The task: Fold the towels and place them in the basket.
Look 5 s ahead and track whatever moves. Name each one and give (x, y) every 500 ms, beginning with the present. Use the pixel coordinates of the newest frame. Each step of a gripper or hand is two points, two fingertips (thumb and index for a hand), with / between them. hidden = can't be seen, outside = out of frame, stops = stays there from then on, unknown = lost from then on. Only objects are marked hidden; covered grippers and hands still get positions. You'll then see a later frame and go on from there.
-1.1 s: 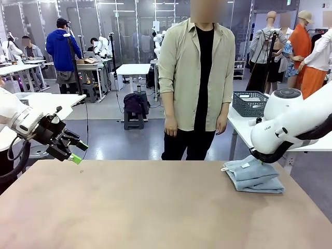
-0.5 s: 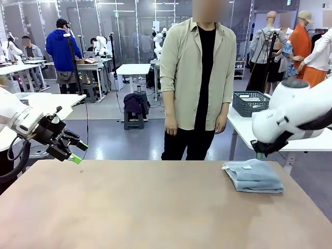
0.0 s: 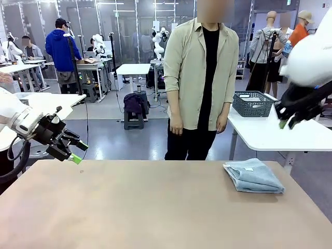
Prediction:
folded light blue towel: (254, 176) (254, 176) (254, 176) (254, 176) (254, 176) (254, 176) (268, 169) (269, 93) (256, 88) (253, 99) (252, 103)
hand on the left: (182, 132)/(180, 135) (180, 132)/(178, 136) (181, 138)/(180, 142) (183, 145)/(182, 149) (200, 146)/(201, 151) (228, 182)/(237, 165) (252, 171)/(257, 155) (264, 93)/(264, 100) (258, 87)/(260, 92) (261, 96)/(261, 101) (264, 96)/(269, 101)
hand on the right: (217, 130)/(217, 134) (217, 130)/(216, 134) (219, 133)/(218, 137) (221, 138)/(221, 142) (222, 141)/(221, 145) (220, 133)/(220, 137) outside (247, 91)/(254, 95) (248, 80)/(252, 85) outside (250, 82)/(253, 84)
robot's right gripper: (290, 128)/(282, 127) (317, 117)/(307, 116) (322, 120)/(312, 119) stops

